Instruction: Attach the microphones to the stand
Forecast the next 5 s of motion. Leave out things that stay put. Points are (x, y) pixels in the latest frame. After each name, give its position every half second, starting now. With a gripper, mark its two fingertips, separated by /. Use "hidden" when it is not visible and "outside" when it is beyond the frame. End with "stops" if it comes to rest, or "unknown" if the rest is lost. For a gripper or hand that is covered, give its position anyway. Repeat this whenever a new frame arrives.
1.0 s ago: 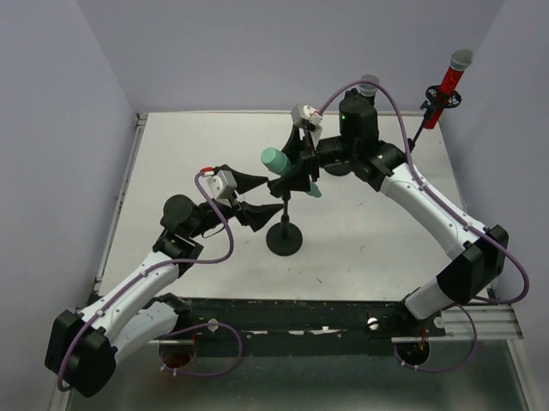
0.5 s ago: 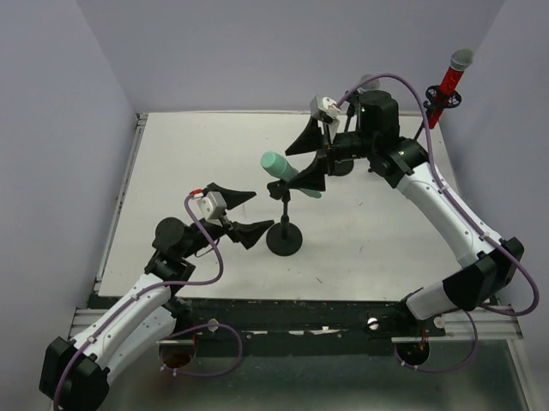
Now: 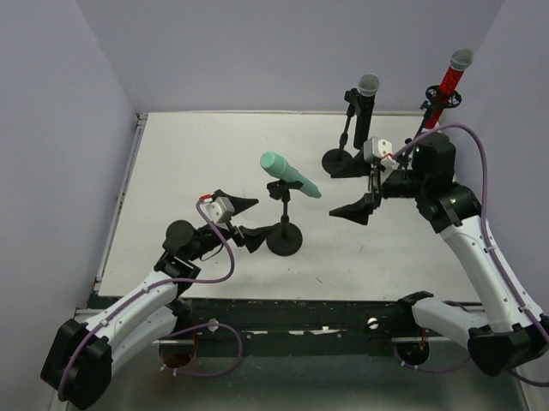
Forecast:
mint green microphone: (289, 174) (289, 174) (290, 175) (265, 111) (267, 72) (294, 80) (296, 95) stops
black round-base microphone stand: (284, 223) (284, 223) (284, 222) (268, 165) (273, 131) (292, 140) (292, 148) stops
robot's left gripper: (259, 200)/(276, 225) (276, 194)/(290, 218) (291, 202)/(291, 202) (276, 172)/(276, 172) (270, 106)/(270, 106) (294, 115)/(294, 115) (282, 122)/(297, 132) (247, 138)/(269, 152) (198, 195)/(226, 208) (193, 207)/(222, 218) (193, 207)/(222, 218)
robot's right gripper: (329, 210)/(331, 175) (336, 230)/(339, 201) (336, 229)/(339, 199) (335, 227)/(339, 199) (334, 226)/(340, 198) (335, 226)/(340, 199) (336, 224)/(342, 197) (349, 216)/(359, 191) (400, 166)/(433, 168) (397, 185)/(428, 190) (399, 184)/(431, 188)

